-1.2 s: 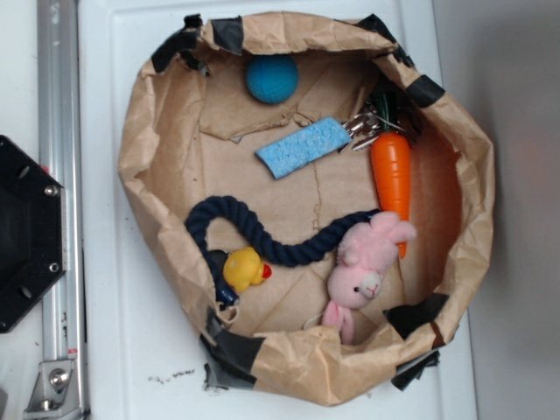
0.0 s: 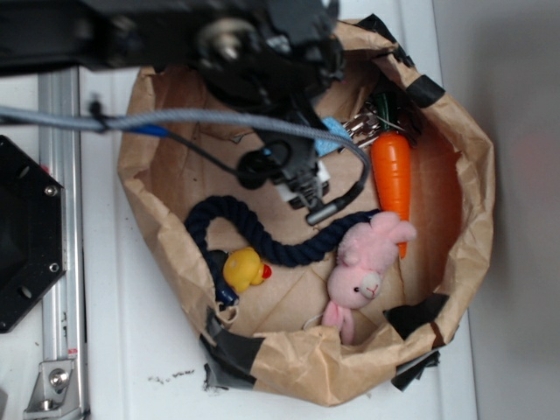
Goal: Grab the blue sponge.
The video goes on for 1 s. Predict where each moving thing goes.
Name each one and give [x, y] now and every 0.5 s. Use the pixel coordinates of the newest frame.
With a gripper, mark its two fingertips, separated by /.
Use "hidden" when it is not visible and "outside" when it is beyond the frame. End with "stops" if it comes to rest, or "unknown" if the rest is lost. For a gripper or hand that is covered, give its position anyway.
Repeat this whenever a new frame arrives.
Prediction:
blue sponge: [303, 148] [303, 148] [318, 153]
black robot gripper: [303, 182]/[268, 101] [322, 185]/[291, 119] [337, 177]/[316, 130]

